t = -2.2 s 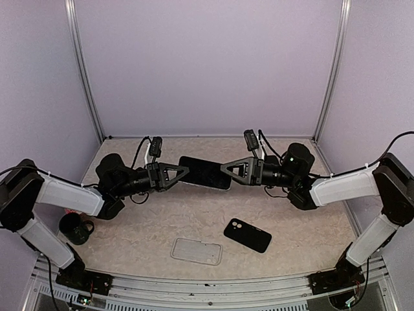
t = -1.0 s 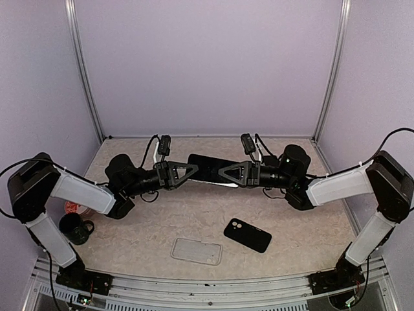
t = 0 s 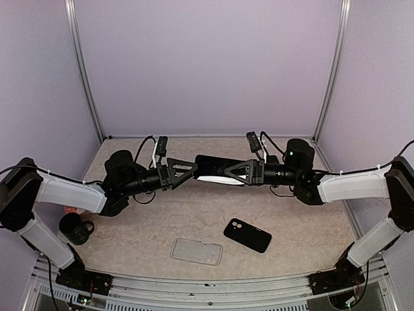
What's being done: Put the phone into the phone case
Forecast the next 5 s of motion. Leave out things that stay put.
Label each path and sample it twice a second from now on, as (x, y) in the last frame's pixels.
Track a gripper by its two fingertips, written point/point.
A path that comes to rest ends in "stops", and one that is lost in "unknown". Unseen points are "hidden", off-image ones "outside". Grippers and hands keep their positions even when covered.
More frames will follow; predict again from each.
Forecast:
black smartphone: (220, 170) (246, 161) (261, 158) (271, 156) (273, 157) (274, 157) (274, 157) (275, 156) (273, 158) (267, 164) (259, 174)
black phone case: (248, 235) (248, 235) (248, 235) (248, 235) (248, 235) (248, 235) (248, 235) (247, 236) (236, 221) (228, 211) (220, 206)
robot's left gripper: (192, 173)/(197, 167) (194, 186)/(207, 183) (209, 199)/(225, 202) (217, 208)/(232, 214) (224, 217)/(236, 223) (223, 222)/(232, 227) (226, 225)/(231, 228) (228, 225)/(229, 226) (219, 215)/(219, 215) (204, 202)/(204, 202) (196, 198)/(196, 198)
robot's right gripper: (226, 170)/(226, 171) (250, 161)/(251, 161) (269, 156)/(269, 156) (272, 155)/(273, 155) (274, 157)/(274, 157) (275, 157)/(275, 157) (276, 157)/(276, 157) (276, 157)/(277, 157) (276, 157)/(276, 157) (270, 162)/(270, 162) (262, 168)/(263, 169)

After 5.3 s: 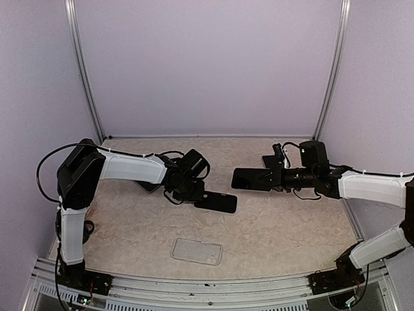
black smartphone: (254, 179) (251, 182) (242, 184) (233, 188) (224, 190) (219, 191) (219, 194) (220, 196) (219, 197) stops
robot's left gripper: (195, 198)/(197, 198) (192, 200)/(200, 200) (190, 197)/(201, 196) (185, 201)/(201, 193) (188, 198)/(200, 187) (191, 199)/(202, 188) (191, 200)/(203, 189) (192, 201)/(204, 190) stops
robot's right gripper: (257, 179)/(257, 179) (254, 180)/(255, 181) (243, 183)/(244, 183) (232, 190)/(233, 190) (225, 187)/(225, 188) (221, 191)/(222, 191) (222, 194)/(222, 194) (223, 194)/(223, 194) (222, 195)/(223, 196) (220, 197)/(221, 197) (218, 197)/(218, 197)

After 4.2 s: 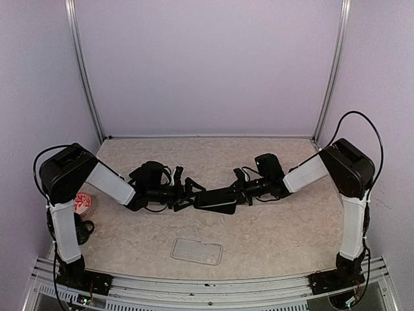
black smartphone: (217, 197) (216, 197) (215, 197) (215, 198) (214, 196) (212, 194) (208, 195) stops
black phone case: (215, 203) (215, 203) (214, 203) (214, 202) (213, 201) (212, 200) (207, 201) stops
robot's right gripper: (221, 197)/(221, 197) (218, 197)/(219, 197) (217, 197)/(217, 197) (218, 197)/(218, 197) (219, 195)/(219, 195) (216, 193)/(217, 194) (211, 195)/(211, 196) stops

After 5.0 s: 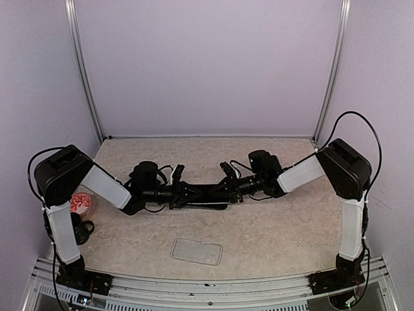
black phone case: (206, 200) (205, 200) (204, 200) (206, 195) (208, 192) (209, 188) stops
robot's left gripper: (200, 198)/(203, 194) (200, 198)/(202, 195) (200, 197)/(201, 195) (200, 194)/(201, 192) (200, 192)/(201, 191) (201, 189)/(201, 188) stops
robot's right gripper: (210, 194)/(212, 197) (209, 192)/(213, 197) (210, 192)/(215, 196) (218, 186)/(223, 190) (227, 183)/(231, 187) (230, 182)/(231, 185) (239, 178)/(239, 179) (240, 179)/(239, 180) (238, 183)/(235, 184) (234, 187)/(233, 188) (233, 188)/(233, 188)

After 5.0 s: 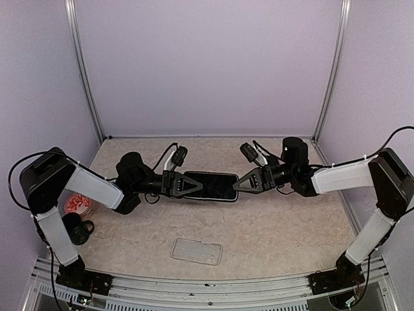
black smartphone: (211, 187) (207, 187) (206, 188) (206, 189) (206, 190) (211, 198) (213, 201) stops
black phone case: (211, 187) (207, 187) (206, 189) (206, 190) (206, 190) (211, 198) (213, 202) stops
robot's left gripper: (203, 188)/(202, 187) (204, 187)/(202, 185) (203, 189)/(203, 188) (203, 190)/(203, 189) (203, 190)/(203, 190) (207, 198)/(208, 198) (209, 200)/(209, 200) stops
robot's right gripper: (233, 188)/(233, 188) (228, 187)/(228, 187) (228, 188)/(228, 188) (228, 188)/(228, 189) (228, 189)/(228, 189) (228, 187)/(230, 188) (233, 188)/(234, 188) (235, 191)/(236, 191) (235, 194)/(236, 193) (234, 197)/(235, 197) (234, 197)/(234, 197)

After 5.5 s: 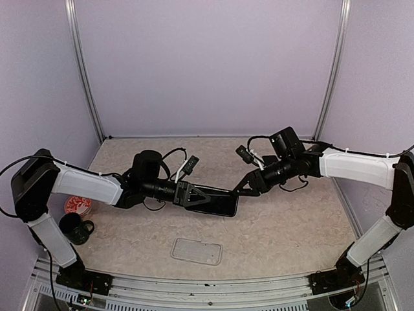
black smartphone: (212, 201) (205, 192) (202, 186) (202, 185) (201, 185) (200, 186) (203, 189) (207, 193) (210, 198) (211, 203) (212, 204)
black phone case: (212, 201) (205, 192) (202, 186) (202, 186) (201, 186) (200, 186) (203, 189) (207, 193) (210, 199) (211, 203) (212, 204)
robot's left gripper: (209, 199)/(210, 199) (200, 189)/(201, 189) (200, 186)/(200, 186) (199, 183)/(199, 184) (197, 182)/(197, 183) (197, 184)/(198, 185) (196, 188)/(197, 188) (203, 192)/(204, 192) (208, 199)/(209, 199) (209, 202)/(211, 202) (210, 203)/(211, 203)
robot's right gripper: (234, 193)/(239, 190) (232, 196)/(236, 195) (228, 190)/(229, 192) (223, 194)/(223, 196) (221, 191)/(221, 192) (218, 184)/(221, 187) (230, 190)/(238, 181) (235, 202)/(243, 177) (221, 218)/(230, 189) (214, 222)/(222, 191) (211, 223)/(219, 193)

